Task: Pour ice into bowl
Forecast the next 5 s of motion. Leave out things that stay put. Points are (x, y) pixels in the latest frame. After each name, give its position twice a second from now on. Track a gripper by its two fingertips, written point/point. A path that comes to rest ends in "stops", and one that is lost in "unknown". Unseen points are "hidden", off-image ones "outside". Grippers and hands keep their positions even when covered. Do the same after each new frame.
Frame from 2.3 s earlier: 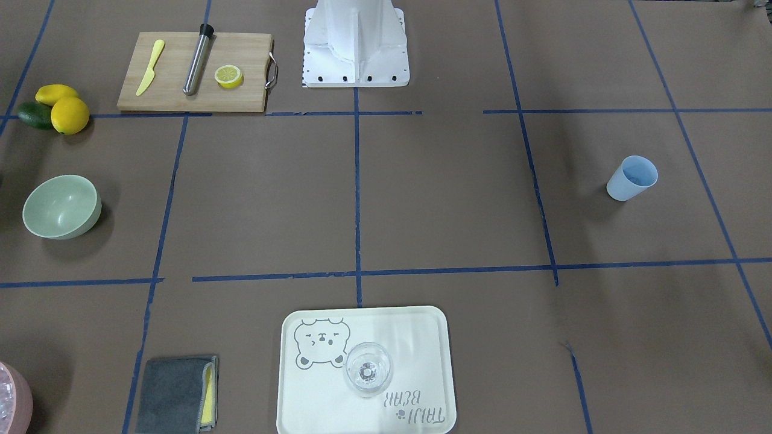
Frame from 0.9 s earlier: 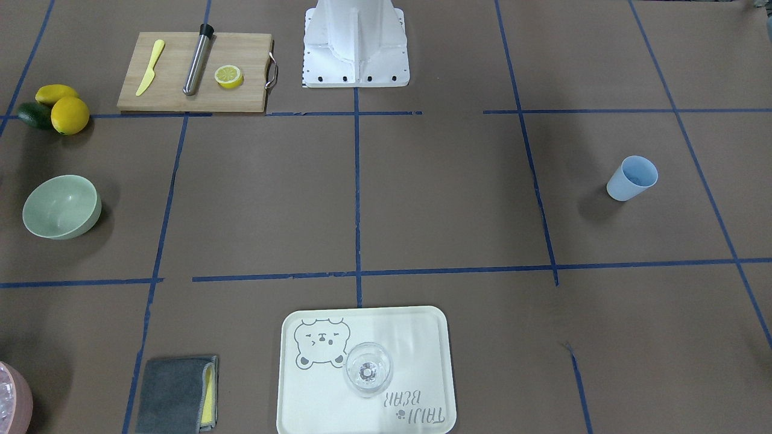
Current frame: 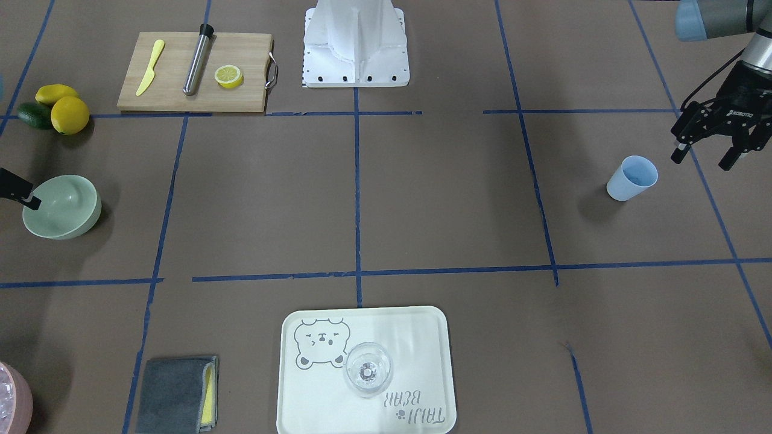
pale green bowl: (63, 207) (67, 203) (71, 199) (83, 195) (164, 188) (246, 182) (324, 186) (402, 192) (445, 197) (447, 200) (449, 202)
robot's left gripper: (721, 169)/(676, 162) (717, 167)/(672, 160) (710, 169)/(665, 162) (688, 168)/(645, 162) (680, 147)/(640, 140) (672, 146)/(632, 142) (655, 151)/(617, 150) (657, 160)/(618, 161) (655, 164)/(616, 165) (649, 173)/(611, 174) (648, 183)/(609, 186)
robot's right gripper: (37, 206)/outside (52, 199)/(12, 202) (49, 202)/(31, 203) (50, 198)/(48, 198) (81, 187)/(79, 187) (204, 185)/(202, 185) (319, 165)/(317, 164) (386, 179)/(384, 179) (420, 195)/(417, 195) (438, 190)/(411, 186) (449, 176)/(408, 171)

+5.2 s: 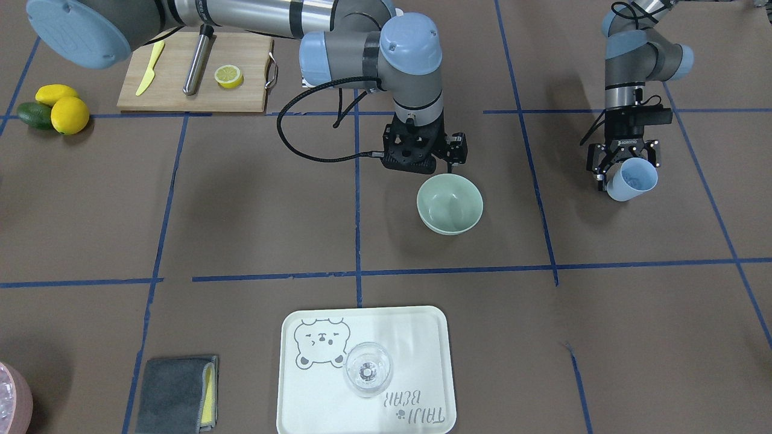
light blue cup: (632, 178) (632, 178) (632, 178) (608, 170) (568, 171) (513, 181) (491, 185) (497, 186) stops
clear ice cubes: hidden hidden (631, 183) (608, 174) hidden hidden hidden hidden hidden hidden (447, 211)
robot's left gripper: (642, 189)/(603, 192) (641, 192)/(603, 195) (638, 194)/(611, 196) (621, 187)/(590, 187) (577, 187)/(544, 185) (529, 199)/(498, 199) (513, 201)/(487, 202) (521, 202)/(504, 205) (522, 202)/(514, 204) (522, 202)/(521, 203) (515, 201)/(517, 201)
robot's right gripper: (447, 169)/(405, 163) (444, 161)/(400, 155) (440, 159)/(395, 153) (386, 159)/(342, 153) (341, 164)/(298, 160) (331, 169)/(287, 164) stops

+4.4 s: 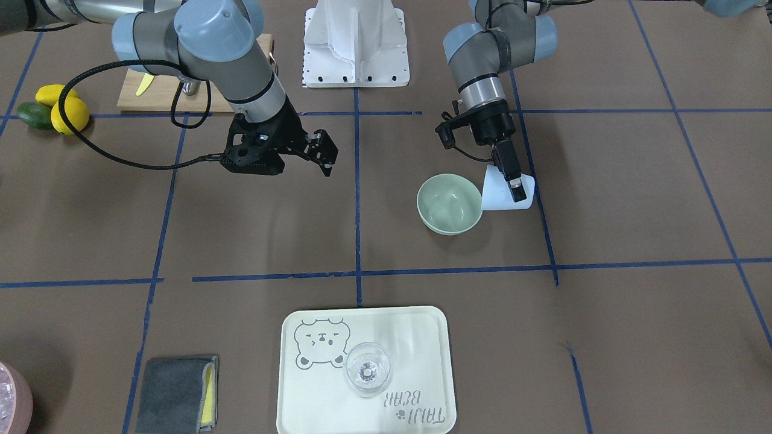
light blue cup: (508, 189) (504, 189) (500, 188) (495, 186) (495, 186) (501, 183) (516, 174) (538, 168) (575, 165) (615, 167) (631, 174)
robot's left gripper: (521, 202)/(518, 204) (520, 202)/(521, 202) (509, 200)/(512, 200) (508, 199)/(510, 199) (511, 197)/(506, 200) (519, 195)/(503, 198) (546, 183)/(520, 188) (557, 182)/(527, 186) (592, 179)/(559, 181) (626, 186)/(593, 184) (654, 193)/(622, 191)
robot's right gripper: (327, 172)/(284, 170) (327, 172)/(284, 170) (328, 172)/(285, 170) (327, 173)/(284, 171) (328, 173)/(285, 170) (328, 173)/(285, 171) (328, 174)/(284, 171) (328, 174)/(284, 171) (330, 173)/(286, 170) (337, 171)/(294, 168) (369, 175)/(326, 172)

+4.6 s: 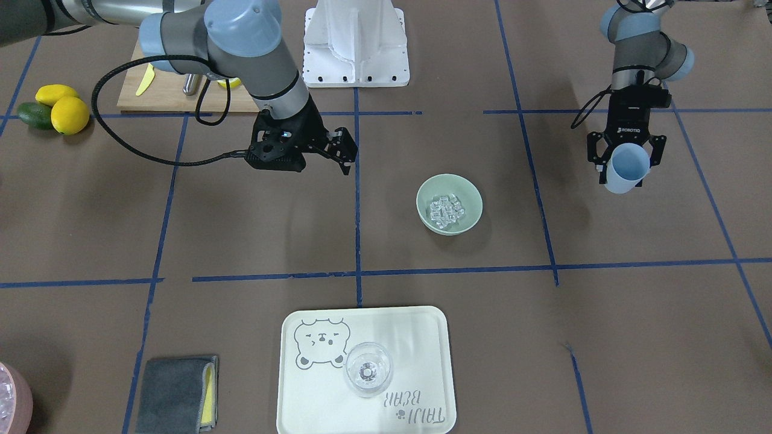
light blue cup: (627, 169) (632, 175) (636, 182) (640, 188) (637, 189) stops
robot's left gripper: (635, 187)/(602, 185) (655, 196)/(624, 194) (647, 204)/(618, 203) (646, 205)/(617, 204) (647, 205)/(616, 204) (651, 202)/(611, 200) (648, 200)/(607, 198) (649, 199)/(608, 197) (658, 190)/(617, 186) (658, 183)/(616, 178) (657, 179)/(615, 173)
robot's right gripper: (345, 171)/(302, 169) (376, 175)/(334, 172) (401, 172)/(359, 168) (422, 182)/(380, 178) (433, 189)/(392, 184) (440, 203)/(399, 198) (435, 206)/(405, 202) (423, 202)/(421, 202) (427, 200)/(425, 199) (430, 197)/(428, 197) (432, 196)/(430, 196)

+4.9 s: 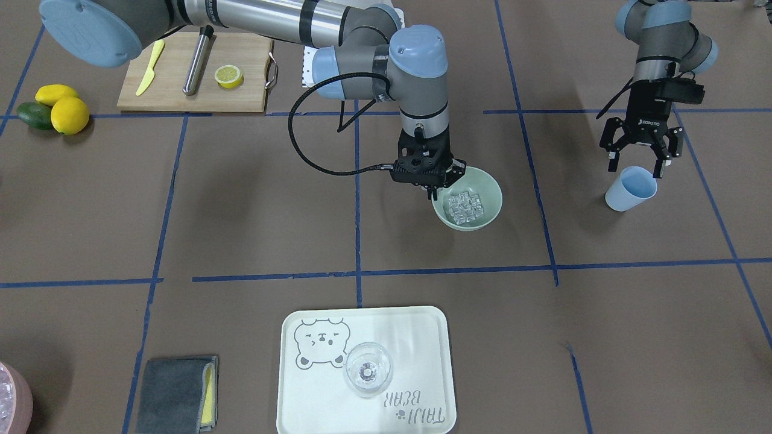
pale green bowl: (467, 199) (403, 193) (340, 186) (275, 182) (208, 190) (140, 197) (85, 204) stops
clear ice cubes: (463, 206) (402, 200) (342, 195) (281, 190) (217, 197) (153, 205) (101, 211) stops
robot's left gripper: (655, 179)/(613, 173) (683, 183)/(635, 178) (716, 193)/(662, 191) outside/(725, 212) outside/(747, 205) outside/(758, 202) outside/(760, 202) outside/(764, 202) outside outside outside
robot's right gripper: (432, 196)/(431, 196) (395, 186)/(393, 186) (311, 179)/(309, 179) (243, 183)/(241, 183) (172, 199)/(170, 199) (82, 201)/(80, 201) (53, 205)/(49, 205) (50, 206)/(10, 204) outside outside outside

